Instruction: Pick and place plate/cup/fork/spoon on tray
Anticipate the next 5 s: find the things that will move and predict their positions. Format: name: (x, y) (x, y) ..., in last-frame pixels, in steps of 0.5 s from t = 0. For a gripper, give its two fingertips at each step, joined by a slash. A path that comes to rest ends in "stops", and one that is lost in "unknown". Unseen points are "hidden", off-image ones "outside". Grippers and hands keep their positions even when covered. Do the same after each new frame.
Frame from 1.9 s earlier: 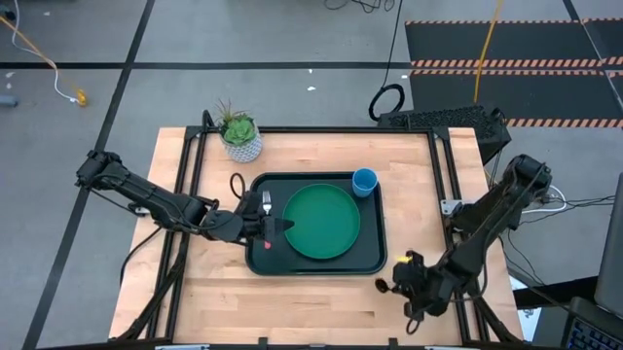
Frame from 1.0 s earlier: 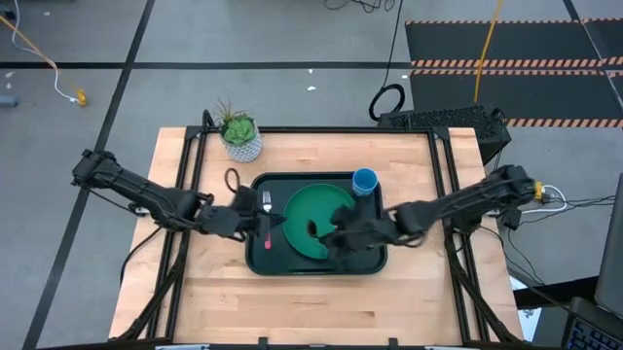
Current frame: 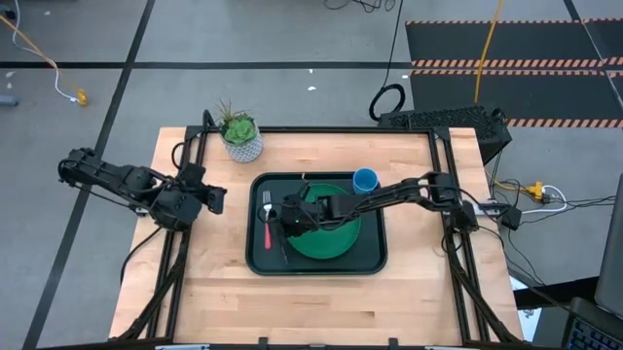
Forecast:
metal spoon: (279, 237) (275, 221) (273, 222) (273, 224) (272, 227) stops
robot's left gripper: (223, 189)/(227, 191) (222, 187)/(226, 189) (221, 186)/(225, 188) (221, 186)/(225, 188) (221, 186)/(225, 188) (221, 190)/(225, 193) (231, 204)/(233, 208) (243, 230)/(244, 235) (257, 223)/(257, 229) (270, 224)/(268, 231) (262, 215)/(259, 230)
robot's right gripper: (275, 231)/(275, 231) (275, 212)/(275, 212) (272, 216)/(272, 216) (271, 216)/(271, 216) (269, 215)/(273, 216) (256, 209)/(259, 209) (261, 199)/(263, 197) (311, 200)/(314, 196) (315, 209)/(318, 204) (319, 211)/(322, 207) (320, 211)/(323, 207)

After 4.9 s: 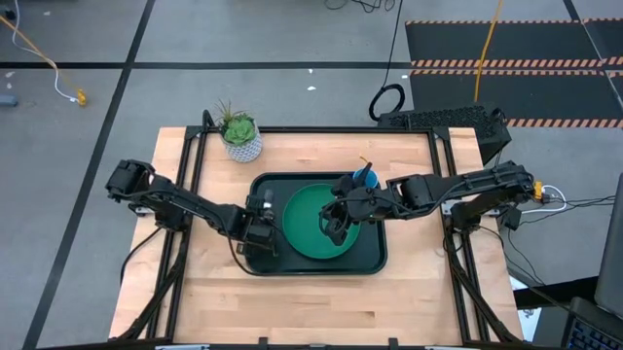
robot's left gripper: (261, 216)/(258, 230) (264, 209)/(262, 225) (269, 210)/(267, 225) (268, 200)/(268, 214) (269, 206)/(267, 221) (271, 210)/(269, 223) (267, 222)/(266, 225) (259, 228)/(259, 228) (261, 227)/(260, 231) (264, 232)/(255, 244) (265, 234)/(258, 241)

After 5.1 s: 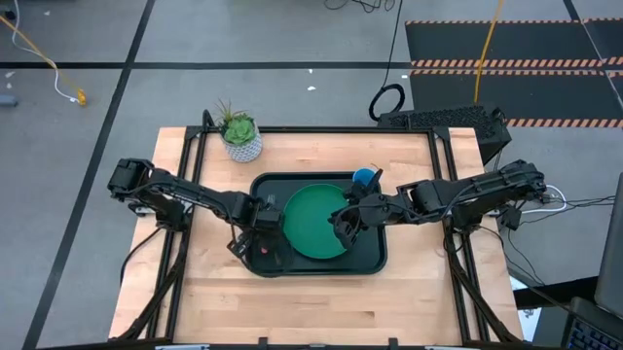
robot's left gripper: (265, 234)/(258, 241) (272, 234)/(264, 242) (273, 236)/(267, 242) (267, 238)/(267, 238) (266, 236)/(266, 236) (282, 225)/(282, 225) (270, 230)/(267, 232) (276, 223)/(273, 226) (276, 207)/(274, 211) (268, 218)/(268, 222) (265, 238)/(268, 240)
robot's right gripper: (328, 217)/(331, 213) (328, 217)/(331, 214) (329, 218)/(332, 215) (329, 218)/(332, 215) (329, 218)/(332, 214) (329, 219)/(331, 215) (330, 221)/(332, 218) (329, 217)/(332, 213) (329, 217)/(332, 213) (329, 217)/(331, 213) (335, 205)/(337, 201)

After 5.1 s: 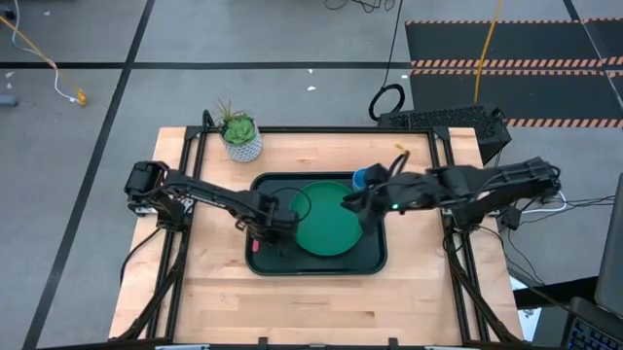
robot's left gripper: (268, 241)/(271, 243) (284, 232)/(287, 233) (294, 218)/(298, 219) (306, 211)/(309, 210) (312, 209)/(315, 208) (279, 204)/(283, 204) (280, 224)/(284, 224) (275, 235)/(287, 233) (276, 233)/(287, 231) (279, 231)/(290, 230) (275, 226)/(286, 224)
robot's right gripper: (340, 202)/(342, 197) (377, 172)/(380, 168) (380, 154)/(387, 148) (380, 156)/(385, 146) (389, 160)/(394, 150) (388, 159)/(392, 149) (386, 160)/(390, 151) (387, 163)/(392, 154) (391, 169)/(395, 159) stops

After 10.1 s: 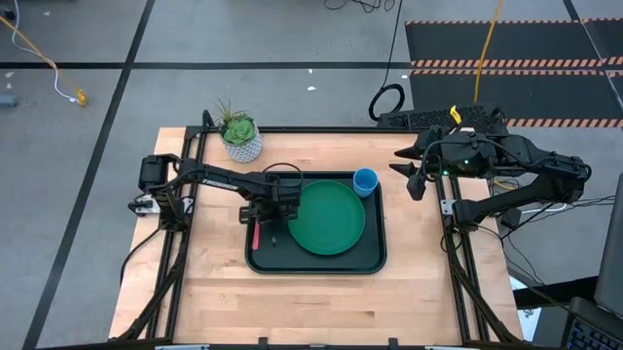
robot's left gripper: (271, 223)/(273, 223) (274, 221)/(280, 221) (274, 208)/(280, 208) (273, 221)/(279, 222) (265, 204)/(271, 205) (266, 193)/(271, 195) (269, 200)/(274, 203) (266, 206)/(270, 210) (270, 204)/(274, 207) stops

